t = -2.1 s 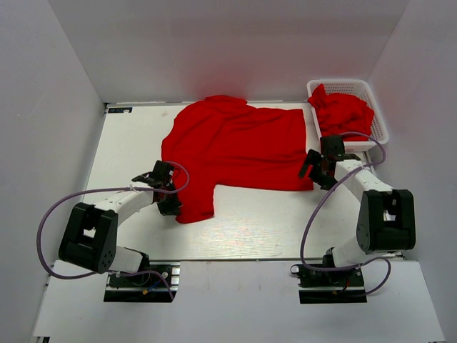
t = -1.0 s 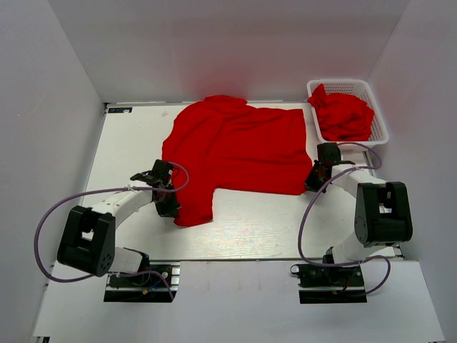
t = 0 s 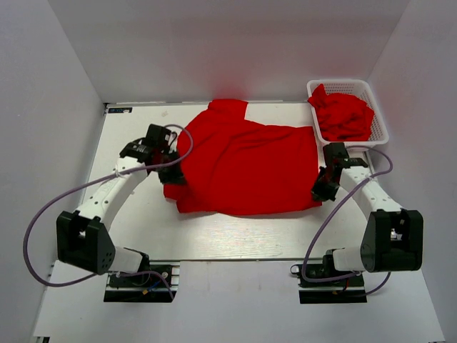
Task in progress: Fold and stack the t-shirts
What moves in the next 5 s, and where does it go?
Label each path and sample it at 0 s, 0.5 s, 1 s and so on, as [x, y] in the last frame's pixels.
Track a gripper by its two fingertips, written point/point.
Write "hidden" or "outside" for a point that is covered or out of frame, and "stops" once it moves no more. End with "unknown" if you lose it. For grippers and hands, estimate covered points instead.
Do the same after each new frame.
red t-shirt: [241, 165] [241, 157] [241, 152] [241, 152] [241, 152] [241, 152] [241, 152] [241, 152] [241, 154] [235, 178] [232, 187]
robot's left gripper: [186, 183]/[186, 183] [188, 154]/[188, 154] [182, 138]/[182, 138] [183, 139]/[183, 139] [175, 132]/[195, 130] [156, 164]/[176, 159] [160, 173]/[178, 168] [164, 175]/[176, 172] [172, 175]/[172, 175] [160, 210]/[161, 209] [141, 222]/[163, 211]
robot's right gripper: [314, 200]/[314, 200] [317, 179]/[317, 179] [318, 171]/[318, 171] [316, 166]/[316, 166] [306, 154]/[325, 161] [307, 173]/[327, 181] [305, 179]/[324, 188] [308, 189]/[323, 196] [314, 190]/[314, 190] [316, 216]/[316, 216] [314, 220]/[325, 226]

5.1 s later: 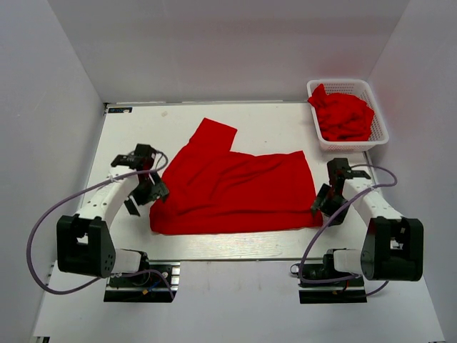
red t-shirt: [232, 188] [232, 188] [232, 188] [231, 186] [228, 178] stops
robot's left gripper: [140, 214]/[162, 203] [156, 145]/[177, 139] [194, 137]/[213, 135] [196, 139]/[214, 137] [186, 132]/[205, 129] [178, 129]/[198, 126] [168, 174]/[191, 171] [173, 201]/[193, 199] [171, 199]/[190, 197] [181, 199]/[181, 199] [182, 190]/[182, 190]
robot's right gripper: [314, 217]/[329, 224] [302, 159]/[323, 168] [278, 150]/[297, 155] [279, 153]/[298, 158] [281, 144]/[299, 150] [276, 137]/[294, 140] [271, 141]/[291, 141] [274, 148]/[294, 150] [275, 150]/[295, 151] [278, 152]/[298, 153] [278, 152]/[299, 153]

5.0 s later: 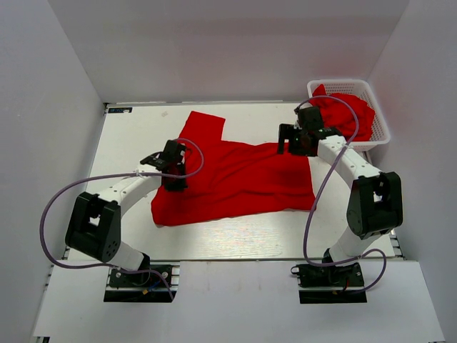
robot's left gripper: [182, 190]/[182, 190] [193, 165]/[193, 165] [188, 151]/[206, 159] [190, 106]/[210, 109] [184, 116]/[203, 115] [187, 114]/[203, 112] [189, 116]/[199, 116] [195, 117]/[195, 117] [191, 118]/[191, 118] [192, 112]/[192, 112] [196, 109]/[196, 109]
robot's right gripper: [278, 152]/[299, 153] [279, 151]/[300, 153] [280, 151]/[301, 153] [281, 132]/[302, 136] [280, 131]/[300, 135] [279, 131]/[299, 135] [278, 133]/[297, 137] [279, 132]/[298, 137] [284, 136]/[297, 141] [285, 142]/[294, 145] [290, 142]/[290, 142]

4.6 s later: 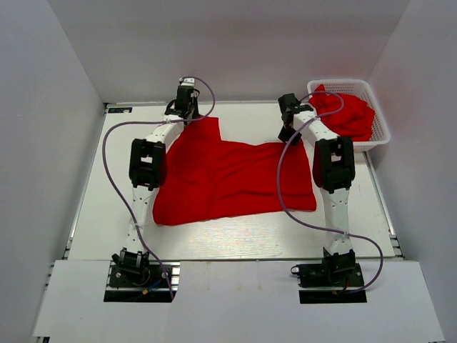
red t-shirt: [226, 176] [226, 176] [228, 179] [230, 186] [231, 190] [233, 192] [232, 195] stops
robot's left gripper: [193, 111]/[193, 111] [196, 109]/[196, 109] [185, 131]/[185, 131] [178, 159]/[178, 159] [172, 186]/[172, 186] [177, 213]/[177, 213] [177, 223]/[177, 223] [159, 219]/[180, 208] [161, 200]/[182, 192] [161, 197]/[184, 193] [170, 220]/[187, 218]
robot's right gripper: [287, 142]/[293, 145] [289, 143]/[289, 143] [293, 145]/[293, 145] [295, 152]/[295, 152] [296, 157]/[296, 157] [295, 159]/[295, 159] [298, 168]/[298, 168] [299, 173]/[299, 173] [302, 176]/[302, 176] [295, 172]/[316, 178] [290, 169]/[311, 173]

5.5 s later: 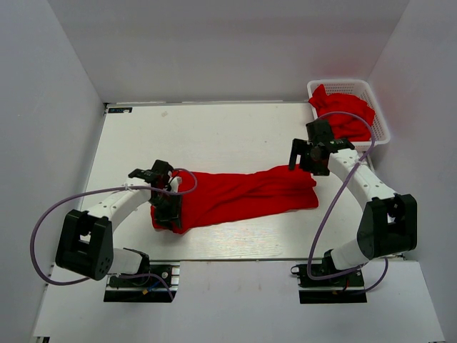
red t-shirt: [229, 197] [229, 197] [229, 197] [229, 197] [229, 197] [230, 194] [234, 173] [233, 158] [226, 161] stops
robot's left gripper: [173, 229]/[181, 228] [178, 215]/[178, 215] [171, 205]/[172, 205] [160, 195]/[183, 197] [180, 193]/[201, 191] [182, 200]/[203, 195] [185, 167]/[205, 162] [213, 114]/[227, 109] [225, 113]/[238, 109] [212, 89]/[230, 88] [180, 137]/[202, 135]
robot's right gripper: [292, 169]/[313, 173] [293, 169]/[316, 173] [294, 168]/[316, 171] [293, 168]/[315, 171] [277, 170]/[297, 172] [276, 166]/[296, 169] [281, 170]/[301, 172] [241, 213]/[257, 202] [222, 222]/[234, 210] [223, 210]/[238, 198] [237, 194]/[257, 187]

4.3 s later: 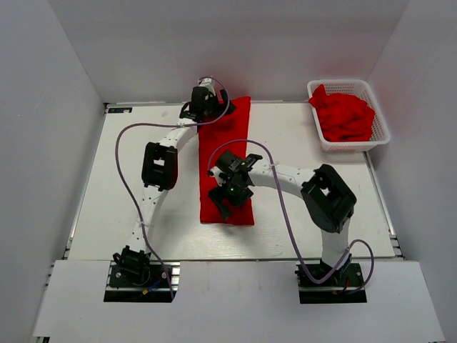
red t-shirt: [225, 161] [225, 161] [225, 161] [225, 161] [225, 161] [225, 161] [225, 161] [225, 163] [225, 167] [224, 153] [223, 148]
robot's left gripper: [218, 110]/[234, 107] [188, 84]/[211, 82] [174, 203]/[196, 202] [185, 217]/[207, 218] [187, 216]/[208, 218] [192, 210]/[213, 212] [202, 212]/[203, 212] [204, 216]/[204, 216] [205, 217]/[205, 217] [207, 189]/[207, 189] [200, 161]/[200, 161]
robot's right gripper: [224, 218]/[238, 206] [226, 196]/[244, 186] [250, 201]/[270, 196] [247, 206]/[268, 203] [243, 213]/[264, 208] [241, 213]/[262, 208] [247, 213]/[252, 212] [246, 216]/[246, 216] [245, 221]/[245, 221] [238, 185]/[238, 185] [237, 158]/[237, 158]

